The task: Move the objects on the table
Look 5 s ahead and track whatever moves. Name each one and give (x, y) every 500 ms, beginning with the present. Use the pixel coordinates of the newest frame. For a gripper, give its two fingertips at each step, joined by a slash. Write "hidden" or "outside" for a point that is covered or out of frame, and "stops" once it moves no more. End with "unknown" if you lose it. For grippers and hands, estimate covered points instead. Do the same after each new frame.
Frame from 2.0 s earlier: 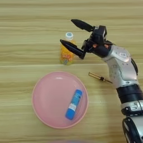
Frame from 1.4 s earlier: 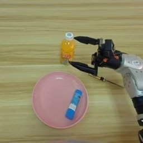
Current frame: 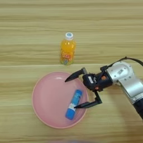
blue glue stick: (74, 105) (75, 103) (75, 102) (73, 101) (72, 100) (70, 95) (70, 70) (89, 48) (101, 53) (99, 60) (97, 65)
pink plate: (60, 100) (64, 101) (68, 102) stops
black robot gripper: (65, 82)/(74, 108) (65, 84)/(75, 108) (66, 87)/(75, 109) (67, 91)/(74, 107) (68, 94)/(73, 105) (68, 91)/(71, 99) (69, 66)/(70, 75) (89, 45)/(87, 53) (101, 51)/(98, 58) (100, 58)/(97, 65) (98, 62)/(96, 69)

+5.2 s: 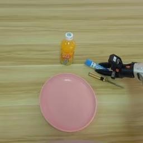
pink plate: (68, 102) (68, 102) (68, 102) (68, 102) (68, 102) (68, 102) (68, 102) (68, 102) (68, 102) (66, 98) (64, 95)
black robot gripper: (98, 64)/(95, 70) (98, 51)/(94, 62) (99, 38)/(92, 54) (95, 36)/(88, 56) (84, 50)/(80, 74) (74, 63)/(72, 89) (71, 71)/(68, 95) (68, 78)/(67, 101) (65, 88)/(66, 112) (62, 78)/(61, 101) (60, 71)/(57, 93)

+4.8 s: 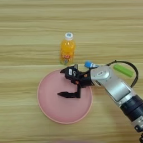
pink plate: (65, 97) (64, 94) stops
orange juice bottle: (68, 50) (68, 50) (68, 50) (68, 50) (68, 50) (68, 50) (68, 50) (70, 48) (71, 46) (69, 40) (63, 47)
black robot gripper: (60, 72)/(57, 94) (60, 70)/(56, 91) (60, 63)/(55, 85) (65, 45)/(57, 65) (74, 20)/(60, 38) (77, 26)/(63, 39) (73, 39)/(61, 50) (73, 43)/(63, 52) (73, 41)/(63, 50) (71, 36)/(61, 44) (63, 41)/(55, 56)

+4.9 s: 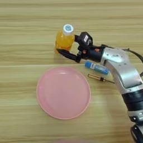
pink plate: (64, 93) (64, 93) (64, 93) (63, 91) stops
orange juice bottle: (64, 41) (57, 72) (58, 82) stops
black robot gripper: (65, 36)/(56, 49) (56, 63)/(51, 83) (59, 73)/(54, 93) (59, 72)/(54, 92) (61, 73)/(55, 96) (63, 67)/(55, 94) (59, 58)/(56, 83) (69, 43)/(65, 68) (83, 29)/(77, 54) (94, 41)/(85, 60) (98, 50)/(89, 65)

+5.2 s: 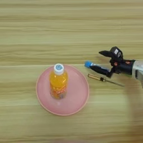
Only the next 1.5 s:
black robot gripper: (99, 53)/(90, 66) (99, 57)/(90, 71) (97, 61)/(91, 70) (95, 63)/(92, 69)

